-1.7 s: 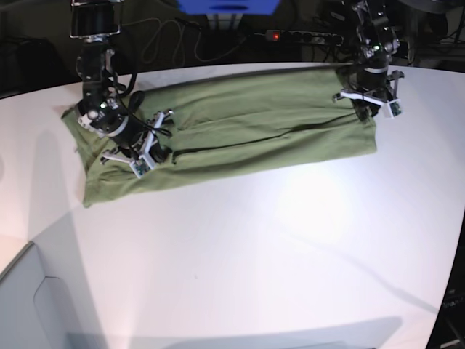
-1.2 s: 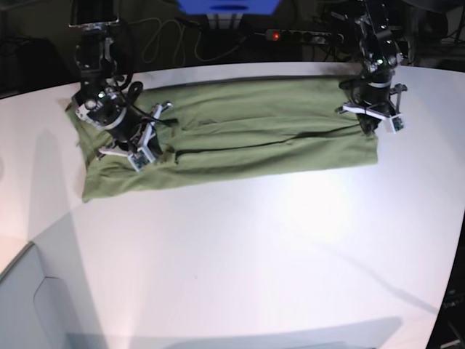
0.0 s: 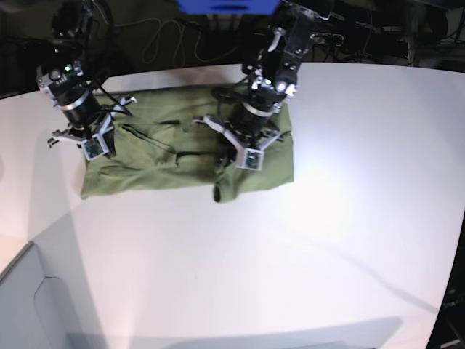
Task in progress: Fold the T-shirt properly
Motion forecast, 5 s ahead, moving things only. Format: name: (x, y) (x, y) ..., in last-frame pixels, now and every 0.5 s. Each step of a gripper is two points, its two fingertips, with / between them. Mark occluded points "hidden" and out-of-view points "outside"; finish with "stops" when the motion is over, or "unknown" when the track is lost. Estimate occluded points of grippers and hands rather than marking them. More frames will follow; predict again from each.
green T-shirt: (190, 140) (184, 140) (180, 140) (178, 139) stops
robot's left gripper: (237, 169)/(234, 168) (214, 166)/(211, 165) (202, 166)/(199, 165) (201, 164)/(198, 163) (197, 160)/(184, 155) (218, 158)/(197, 150) (196, 126)/(178, 117) (190, 131)/(174, 123) (214, 134)/(189, 125) (214, 129)/(190, 119) (193, 116)/(191, 115)

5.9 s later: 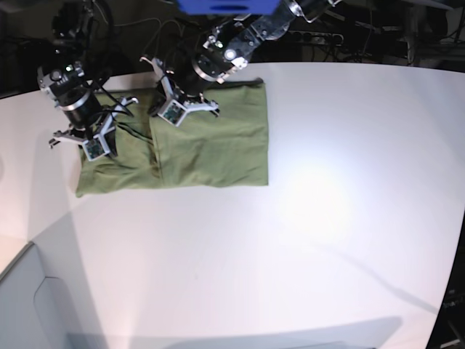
green T-shirt: (176, 138) (176, 138) (176, 138) (177, 139) (180, 142) (190, 145) (213, 145) (220, 145) stops
robot's left gripper: (164, 122)/(164, 122) (170, 128)/(157, 119) (267, 146)/(242, 139) (293, 143)/(269, 139) (292, 141)/(269, 138) (292, 143)/(268, 140) (292, 144)/(269, 141) (293, 144)/(269, 141) (295, 145)/(270, 142) (346, 149)/(321, 151) (353, 149)/(328, 151)
robot's right gripper: (107, 160)/(106, 161) (105, 159)/(78, 168) (94, 164)/(65, 169) (99, 153)/(73, 156) (90, 154)/(88, 155) (134, 176)/(132, 178) (230, 170)/(228, 172) (250, 149)/(238, 167) (210, 163)/(182, 189) (210, 134)/(183, 159) (206, 138)/(205, 139)

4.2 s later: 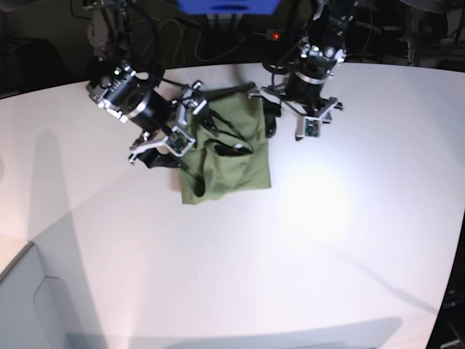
robot's left gripper: (309, 143)/(284, 141) (353, 150)/(328, 152) (358, 149)/(334, 151) (365, 151)/(340, 154) (316, 151)/(290, 150) (254, 148)/(229, 136) (252, 161)/(229, 148) (258, 171)/(253, 169) (308, 185)/(294, 182) (326, 175)/(304, 175) (260, 159)/(240, 156)
robot's right gripper: (209, 144)/(182, 170) (212, 132)/(201, 143) (224, 129)/(223, 130) (262, 95)/(255, 110) (215, 128)/(193, 156) (170, 147)/(143, 170) (168, 141)/(142, 164) stops

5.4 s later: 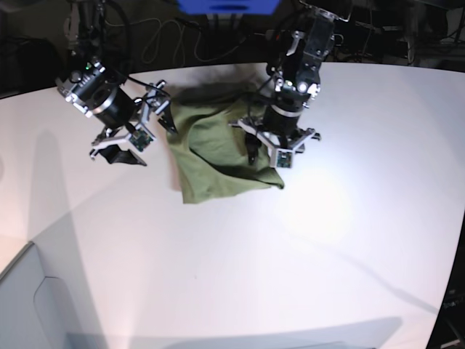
robot's left gripper: (283, 170)/(264, 168) (290, 169)/(271, 168) (320, 149)/(300, 150) (293, 113)/(271, 113) (282, 102)/(258, 102) (291, 104)/(270, 103) (303, 112)/(278, 111) (337, 135)/(312, 138) (318, 150)/(293, 153) (298, 143)/(274, 144) (294, 151)/(283, 152)
robot's right gripper: (168, 143)/(141, 166) (168, 145)/(141, 168) (169, 147)/(141, 171) (169, 147)/(142, 171) (169, 143)/(142, 167) (176, 148)/(154, 166) (191, 146)/(188, 148) (189, 136)/(186, 138) (191, 119)/(189, 121) (189, 134)/(186, 136) (189, 131)/(186, 133)

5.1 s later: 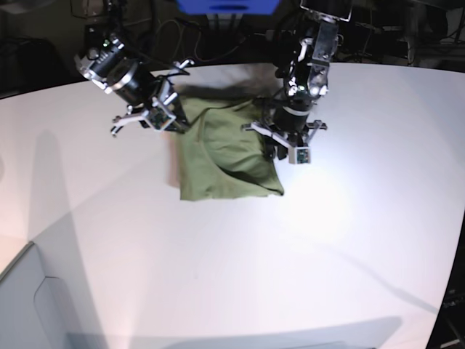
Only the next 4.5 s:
green T-shirt: (226, 146) (214, 153) (181, 149) (171, 137) (169, 127) (168, 125) stops
robot's left gripper: (292, 153)/(283, 154) (270, 175)/(269, 175) (202, 190)/(202, 189) (185, 195)/(180, 187) (249, 239)/(232, 225) (401, 195)/(381, 196) (411, 168)/(391, 170) (404, 91)/(404, 91) (364, 18)/(364, 18) outside
robot's right gripper: (181, 134)/(178, 136) (174, 139)/(171, 141) (130, 140)/(127, 142) (125, 136)/(122, 137) (116, 139)/(113, 141) (120, 117)/(117, 118) (119, 113)/(116, 114) (106, 68)/(103, 69) (132, 7)/(129, 7) (163, 13)/(163, 13)

